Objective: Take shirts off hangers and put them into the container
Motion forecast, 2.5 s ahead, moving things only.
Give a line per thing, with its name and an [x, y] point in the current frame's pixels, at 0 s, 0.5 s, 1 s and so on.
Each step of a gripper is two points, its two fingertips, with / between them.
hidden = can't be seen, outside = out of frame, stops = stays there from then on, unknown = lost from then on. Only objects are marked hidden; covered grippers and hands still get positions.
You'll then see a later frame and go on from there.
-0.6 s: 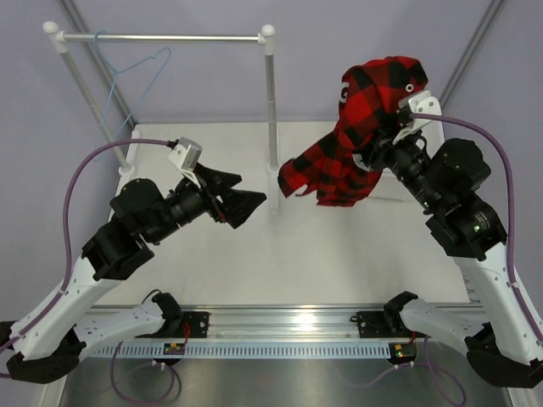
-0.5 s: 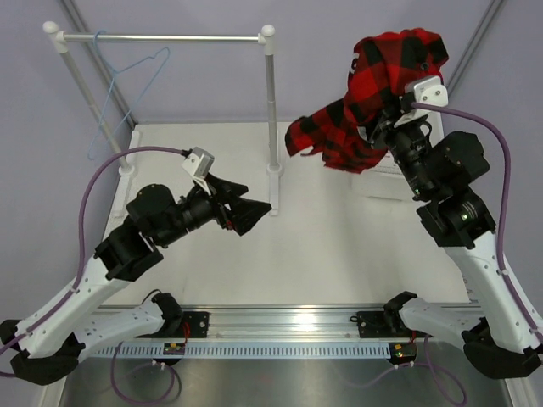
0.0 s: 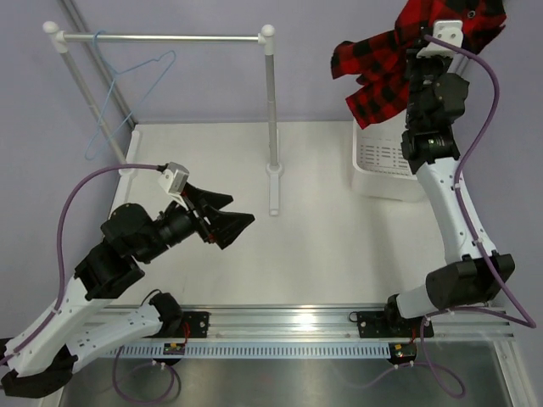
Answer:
red and black plaid shirt: [411, 53] [433, 61] [422, 87] [410, 112] [400, 134] [392, 147]
robot's left gripper: [234, 198]/[254, 215] [237, 200]/[260, 216] [237, 201]/[261, 217] [233, 203]/[257, 217] [233, 206]/[257, 220] [212, 210]/[241, 217]
robot's right gripper: [422, 34]/[432, 33] [424, 52]/[432, 53] [410, 80]/[418, 81] [409, 102]/[416, 104] [391, 142]/[397, 144] [377, 142]/[404, 151]

